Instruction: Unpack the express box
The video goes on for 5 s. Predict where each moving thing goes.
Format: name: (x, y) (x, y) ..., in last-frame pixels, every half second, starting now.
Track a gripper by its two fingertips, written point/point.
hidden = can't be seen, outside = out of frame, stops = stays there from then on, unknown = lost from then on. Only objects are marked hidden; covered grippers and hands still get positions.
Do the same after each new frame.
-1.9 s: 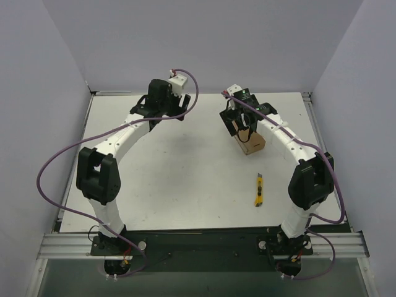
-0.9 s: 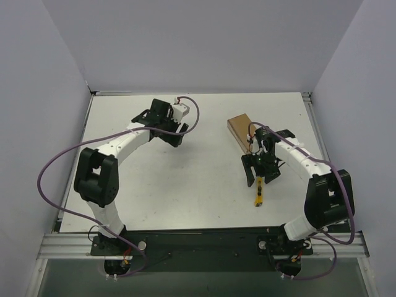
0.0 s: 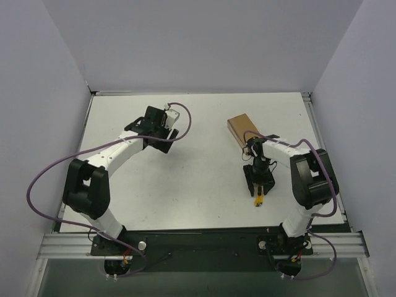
yellow utility knife: (259, 189) (233, 175) (207, 171) (204, 171) (204, 171) (205, 171) (206, 157) (205, 160) (206, 164) (207, 165) (206, 156)
robot's left gripper: (153, 139)/(168, 148) (157, 143)/(170, 154) (166, 145)/(177, 157) (156, 146)/(168, 154) (151, 150)/(164, 160) (153, 152)/(165, 163) (160, 148)/(169, 164) (186, 148)/(188, 167) (194, 154)/(192, 172) (196, 160)/(196, 161) (196, 157)/(196, 159)
robot's right gripper: (253, 196)/(262, 195) (239, 183)/(239, 183) (235, 169)/(235, 169) (221, 162)/(223, 146) (212, 177)/(209, 166) (211, 175)/(210, 170) (215, 160)/(215, 157) (207, 168)/(207, 165) (210, 170)/(210, 167) (211, 171)/(211, 168) (222, 144)/(228, 134)

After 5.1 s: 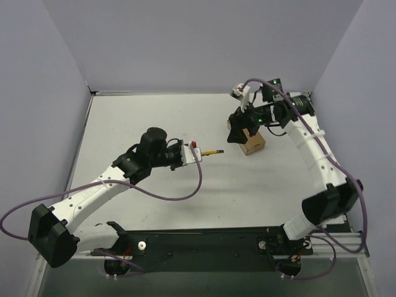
brown cardboard box: (246, 134) (246, 134) (246, 134) (246, 134) (246, 134) (246, 134) (246, 134) (246, 134) (246, 134) (246, 134) (235, 135)
yellow utility knife: (206, 153) (205, 139) (202, 139) (202, 137) (203, 135) (204, 134) (204, 131) (216, 126) (253, 116) (266, 117) (250, 128)
robot's left gripper: (194, 155)/(195, 157) (197, 146)/(197, 147) (196, 147)/(196, 149) (198, 146)/(198, 148) (199, 146)/(199, 148) (201, 146)/(201, 147) (200, 144)/(200, 145) (201, 140)/(201, 142) (191, 124)/(195, 129) (185, 135)/(189, 140) (183, 140)/(187, 145)
robot's right gripper: (227, 141)/(233, 131) (224, 130)/(233, 118) (215, 148)/(219, 137) (202, 147)/(204, 138) (200, 145)/(202, 137) (198, 144)/(199, 138) (197, 142)/(198, 137) (198, 136)/(199, 134) (247, 115)/(249, 114) (264, 119)/(266, 119) (247, 130)/(248, 129)

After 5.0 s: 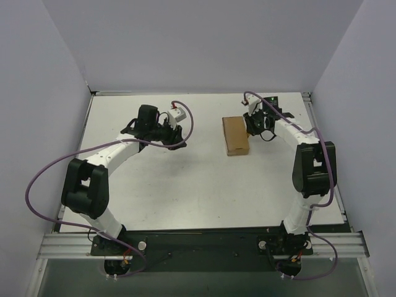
brown cardboard box: (236, 135) (228, 135) (226, 135) (207, 149) (191, 156) (193, 157) (198, 157) (199, 157) (201, 159) (203, 162) (203, 162)
yellow utility knife: (251, 129) (246, 124) (241, 118) (220, 131) (211, 140) (216, 132) (229, 124) (230, 121) (227, 128) (218, 132) (200, 143)
robot's left gripper: (183, 140)/(187, 145) (186, 143)/(189, 146) (182, 143)/(186, 147) (171, 142)/(176, 145) (173, 148)/(175, 150) (181, 160)/(182, 161) (187, 159)/(188, 161) (182, 131)/(186, 134) (183, 144)/(187, 144) (181, 148)/(185, 148) (183, 141)/(187, 142)
robot's right gripper: (247, 130)/(248, 129) (244, 125)/(246, 124) (239, 117)/(240, 116) (214, 134)/(215, 132) (207, 142)/(208, 141) (211, 133)/(212, 132) (225, 126)/(226, 125) (223, 116)/(225, 115) (221, 130)/(223, 129) (212, 136)/(214, 134) (194, 148)/(195, 146)

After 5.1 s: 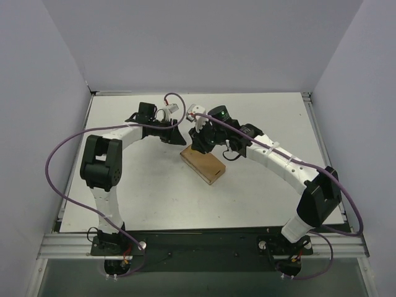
brown cardboard box: (203, 162) (204, 164) (208, 167) (217, 174) stops
yellow utility knife: (197, 145) (190, 144) (189, 148) (196, 157) (201, 162) (200, 162) stops
robot's left gripper: (183, 142)/(187, 143) (191, 146)/(194, 147) (193, 150)/(197, 150) (204, 156)/(208, 157) (200, 156)/(203, 157) stops
robot's right gripper: (192, 147)/(194, 146) (184, 144)/(185, 142) (182, 146)/(183, 144) (191, 154)/(192, 153) (196, 159)/(197, 158) (192, 160)/(193, 159) stops

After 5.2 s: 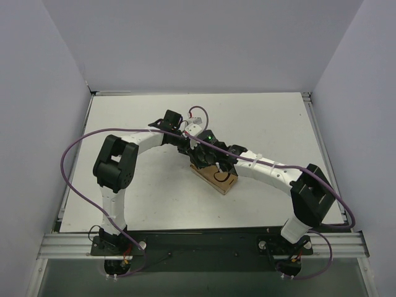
yellow utility knife: (197, 161) (197, 161) (197, 161) (197, 162) (197, 162) (198, 164) (202, 166) (206, 168) (210, 170) (213, 171) (216, 172)
robot's right gripper: (191, 162)/(193, 160) (190, 162)/(192, 160) (190, 162)/(192, 160) (191, 162)/(192, 160) (190, 163)/(192, 161) (193, 165)/(194, 164) (198, 167)/(199, 165) (202, 170)/(204, 168) (206, 172)/(208, 170) (209, 173)/(211, 172) (211, 175)/(213, 173)

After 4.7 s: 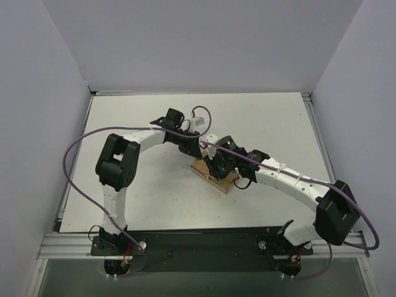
yellow utility knife: (215, 171) (218, 172) (223, 178) (226, 181) (230, 181) (242, 168) (255, 152) (271, 142) (276, 147) (280, 151) (281, 156)
robot's left gripper: (199, 157)/(202, 158) (200, 157)/(202, 158) (200, 157)/(202, 158) (200, 157)/(202, 158) (200, 157)/(202, 158) (199, 155)/(203, 157) (197, 149)/(200, 157) (219, 150)/(218, 156) (223, 161)/(222, 167) (225, 160)/(225, 164) (218, 155)/(219, 157)
robot's right gripper: (211, 174)/(212, 172) (212, 176)/(214, 174) (219, 183)/(220, 182) (222, 186)/(224, 184) (225, 186)/(226, 185) (239, 168)/(240, 167) (248, 151)/(250, 150) (269, 140)/(272, 140) (275, 148)/(278, 148) (276, 153)/(278, 153) (276, 156)/(278, 156)

